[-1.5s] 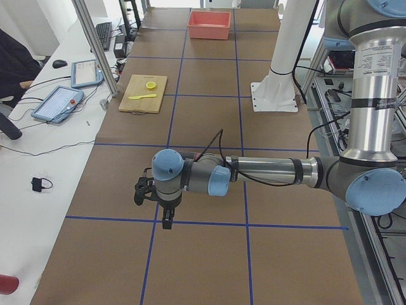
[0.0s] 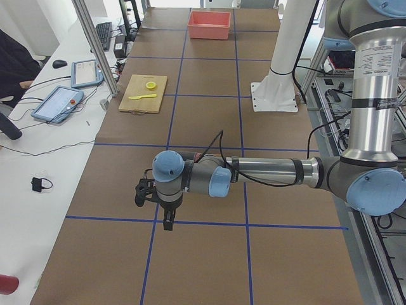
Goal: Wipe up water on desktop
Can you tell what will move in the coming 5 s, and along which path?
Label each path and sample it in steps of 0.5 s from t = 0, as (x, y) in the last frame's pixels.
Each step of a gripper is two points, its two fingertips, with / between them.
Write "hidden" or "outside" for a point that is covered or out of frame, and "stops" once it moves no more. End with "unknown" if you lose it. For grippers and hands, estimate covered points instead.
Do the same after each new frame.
dark gray cloth: (181, 163) (181, 163) (181, 163) (181, 163) (181, 163) (181, 163) (181, 163) (181, 163) (181, 163) (181, 160) (180, 151)
robot's left gripper: (170, 225)/(174, 202) (170, 226)/(174, 203) (168, 223)/(172, 200) (159, 214)/(164, 191) (154, 185)/(156, 164) (166, 170)/(165, 151) (175, 166)/(175, 148) (179, 163)/(179, 147) (180, 157)/(180, 154) (183, 153)/(183, 152) (177, 140)/(177, 140)
robot's right gripper: (213, 2)/outside (213, 2)/outside (213, 1)/outside (211, 0)/outside outside outside (209, 0)/outside (207, 0)/outside (207, 0)/outside outside outside

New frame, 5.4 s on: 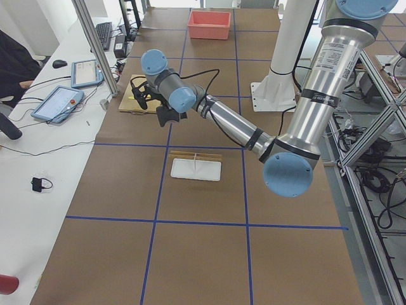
dark gray cloth: (170, 115) (175, 101) (178, 91) (182, 81) (186, 72) (189, 69) (192, 67) (194, 66) (195, 65) (195, 65) hidden
robot's left gripper: (166, 108)/(166, 108) (169, 92)/(169, 91) (173, 86)/(173, 86) (175, 76)/(174, 76) (182, 64)/(182, 64) (188, 60)/(188, 59) (191, 58)/(191, 58) (191, 59)/(191, 59) (192, 60)/(191, 59) (196, 65)/(183, 59) (185, 78)/(172, 68)
robot's right gripper: (198, 1)/outside (193, 7)/(188, 6) (192, 21)/(184, 20) (193, 38)/(183, 36) (198, 52)/(189, 49) (204, 56)/(194, 54) (206, 58)/(196, 57) (202, 60)/(198, 59) (201, 59)/(200, 59) (200, 57)/(199, 57) (195, 45)/(195, 45)

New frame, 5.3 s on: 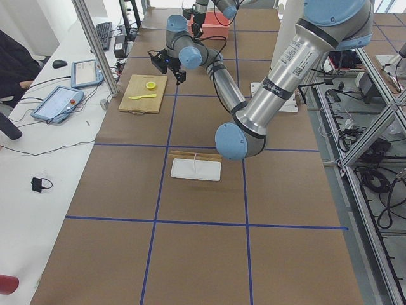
dark gray cloth: hidden hidden hidden (200, 55) (204, 58) (207, 61) (211, 64) (208, 61) (204, 56) (206, 57) (219, 68)
robot's left gripper: (178, 85)/(166, 73) (171, 103)/(165, 90) (168, 118)/(165, 104) (166, 125)/(163, 111) (165, 128)/(162, 115) (163, 129)/(161, 116) (163, 127)/(160, 114) (163, 125)/(160, 111) (163, 125)/(161, 112) (162, 132)/(159, 118) (160, 136)/(157, 122)
robot's right gripper: (197, 43)/(196, 43) (199, 37)/(198, 37) (198, 37)/(197, 36) (203, 51)/(203, 51) (210, 62)/(210, 62) (220, 69)/(219, 69) (215, 66)/(214, 65) (206, 59)/(206, 58) (203, 52)/(202, 51) (212, 58)/(212, 57) (225, 69)/(225, 69)

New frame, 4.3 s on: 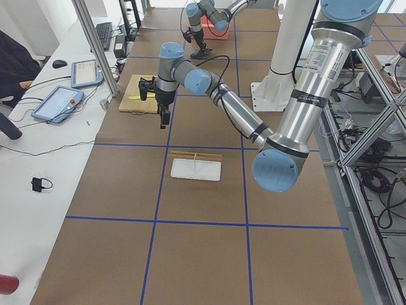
dark gray cloth: (201, 53) (214, 64) (220, 69) (210, 63) (200, 58) (193, 40) (189, 21) (200, 16) (210, 11) (211, 19) (211, 26)
robot's left gripper: (162, 130)/(159, 116) (161, 135)/(158, 121) (159, 136)/(157, 123) (159, 135)/(157, 122) (159, 134)/(156, 121) (159, 135)/(156, 122) (160, 134)/(157, 121) (160, 134)/(157, 121) (160, 134)/(157, 121) (159, 133)/(157, 120) (157, 149)/(157, 134)
robot's right gripper: (208, 54)/(207, 54) (220, 64)/(220, 64) (227, 73)/(227, 72) (214, 67)/(214, 67) (202, 58)/(201, 58) (191, 39)/(190, 39) (192, 14)/(192, 14) (208, 3)/(208, 3) (215, 6)/(215, 5) (215, 8)/(214, 4) (214, 7)/(213, 2)

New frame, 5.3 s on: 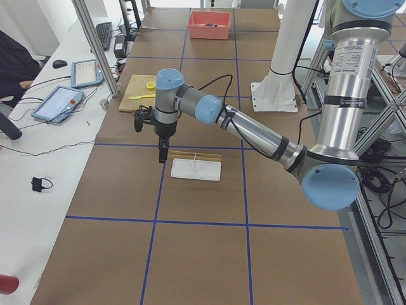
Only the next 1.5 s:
robot's left gripper: (166, 173)/(169, 155) (183, 215)/(186, 194) (185, 224)/(186, 201) (181, 224)/(181, 201)

